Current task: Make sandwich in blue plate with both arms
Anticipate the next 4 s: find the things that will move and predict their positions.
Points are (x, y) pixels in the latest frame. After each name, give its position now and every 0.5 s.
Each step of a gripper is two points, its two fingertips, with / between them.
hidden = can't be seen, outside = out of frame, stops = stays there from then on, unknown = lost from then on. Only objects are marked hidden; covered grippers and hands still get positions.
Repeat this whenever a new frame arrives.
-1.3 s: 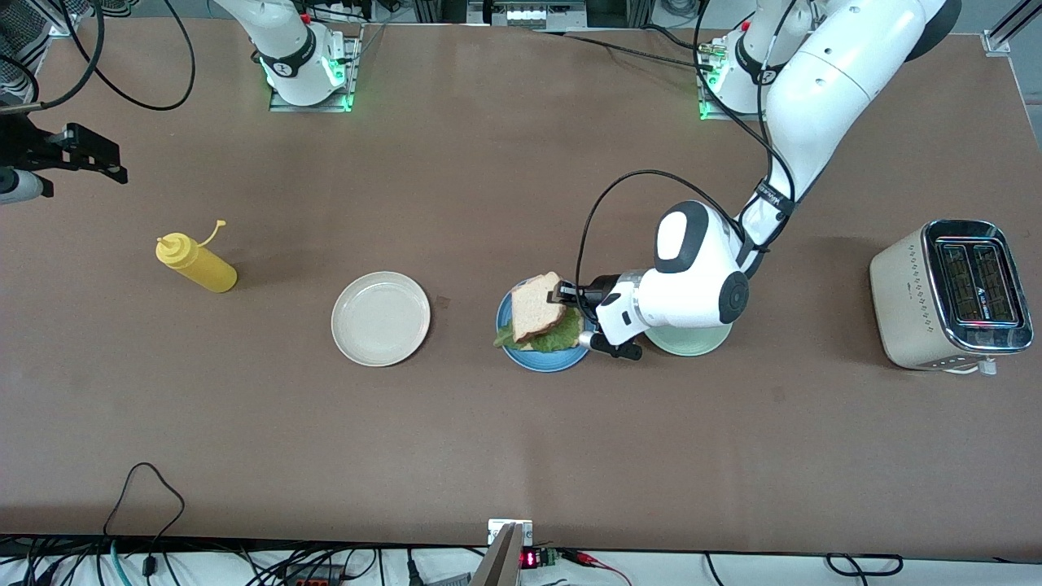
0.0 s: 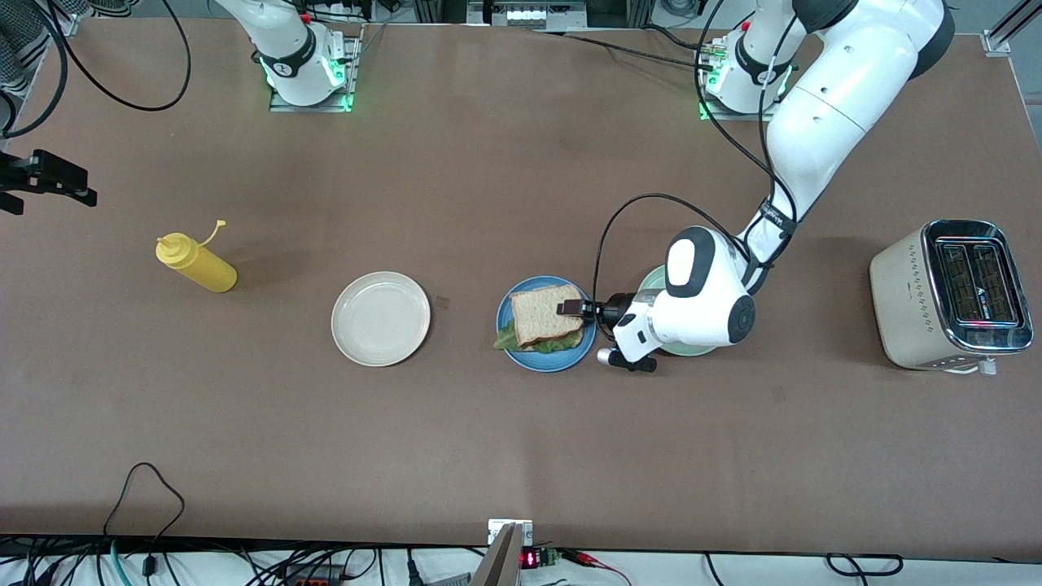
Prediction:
robot's left gripper: (558, 310)/(580, 315) (584, 331)/(617, 339) (636, 339)/(673, 351) (697, 339)/(742, 356) (763, 336)/(818, 348) (847, 317)/(911, 320) (861, 255)/(925, 258) (850, 229)/(913, 230) (840, 220)/(902, 220)
robot's right gripper: (24, 208)/(92, 201) (30, 220)/(97, 211) (42, 232)/(107, 223) (32, 233)/(99, 225) (35, 229)/(101, 221) (47, 220)/(111, 210) (56, 227)/(120, 216) stops

